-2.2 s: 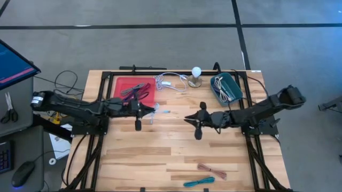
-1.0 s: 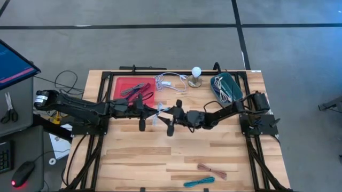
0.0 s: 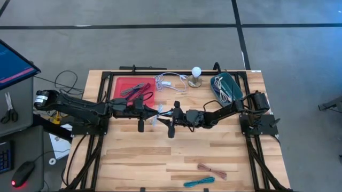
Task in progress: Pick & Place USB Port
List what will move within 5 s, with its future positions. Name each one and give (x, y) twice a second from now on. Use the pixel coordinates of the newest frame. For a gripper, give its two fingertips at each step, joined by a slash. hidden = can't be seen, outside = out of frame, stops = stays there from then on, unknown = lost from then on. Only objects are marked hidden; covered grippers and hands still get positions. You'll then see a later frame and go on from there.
light blue USB cable: (159, 114) (160, 114) (160, 115) (162, 114) (170, 111) (194, 101) (219, 91) (225, 87) stops
robot's right gripper: (156, 119)/(157, 115) (156, 118)/(157, 116) (157, 117)/(157, 117) (157, 116)/(157, 116) (166, 111)/(166, 111) (193, 95)/(193, 95) (215, 88)/(215, 88) (225, 88)/(225, 88) (229, 90)/(229, 90) (227, 91)/(230, 90) (211, 87)/(215, 85)

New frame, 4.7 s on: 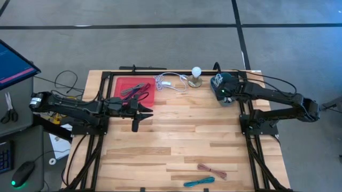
robot's right gripper: (225, 89)/(229, 87) (203, 98)/(205, 95) (205, 132)/(205, 129) (205, 136)/(205, 132) (201, 132)/(201, 129) (216, 159)/(217, 158) (220, 180)/(221, 179) (219, 179)/(220, 177) (214, 175)/(215, 174) (217, 166)/(218, 164) (219, 172)/(220, 170)

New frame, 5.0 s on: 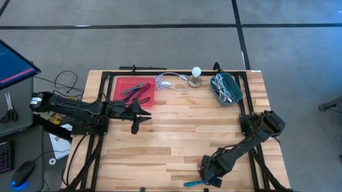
pink USB cable: (212, 171) (212, 171) (212, 171) (212, 171) (212, 171) (213, 161) (216, 135) (219, 105) (223, 90) stops
robot's right gripper: (219, 172)/(220, 170) (215, 171)/(216, 168) (213, 170)/(213, 168) (212, 169)/(212, 167) (211, 169)/(211, 169) (211, 163)/(211, 162) (217, 133)/(217, 133) (217, 104)/(217, 104) (220, 85)/(220, 85) (224, 83)/(224, 83) (227, 89)/(227, 89)

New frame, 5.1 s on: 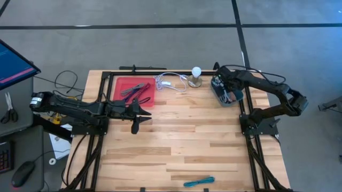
robot's right gripper: (227, 88)/(227, 88) (223, 89)/(228, 87) (211, 94)/(215, 90) (204, 109)/(205, 105) (206, 128)/(205, 123) (205, 128)/(205, 124) (210, 148)/(209, 145) (207, 168)/(206, 165) (210, 175)/(210, 171) (210, 181)/(210, 175) (211, 186)/(211, 179)

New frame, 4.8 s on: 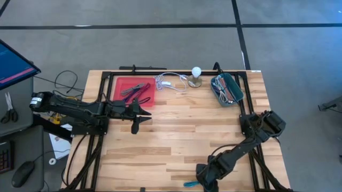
teal USB cable: (199, 182) (199, 182) (200, 182) (200, 182) (199, 180) (198, 178) (192, 160) (185, 141) (174, 124) (167, 113) (164, 98)
robot's right gripper: (210, 186)/(211, 179) (209, 183)/(209, 178) (209, 182)/(209, 178) (209, 184)/(209, 181) (209, 183)/(209, 183) (207, 180)/(207, 180) (202, 163)/(202, 163) (195, 143)/(195, 143) (183, 126)/(183, 126) (177, 114)/(177, 114) (174, 102)/(174, 102)

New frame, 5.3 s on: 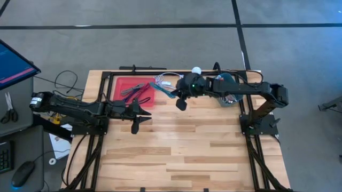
teal USB cable: (162, 90) (146, 86) (140, 86) (139, 86) (137, 91) stops
robot's right gripper: (170, 94)/(170, 94) (155, 90)/(155, 90) (145, 86)/(145, 86) (145, 89)/(145, 89) (142, 88)/(143, 86) (154, 86)/(154, 83) (165, 90)/(165, 86) (172, 99)/(172, 94) (180, 107)/(180, 103) (187, 111)/(187, 107) (190, 116)/(190, 112)

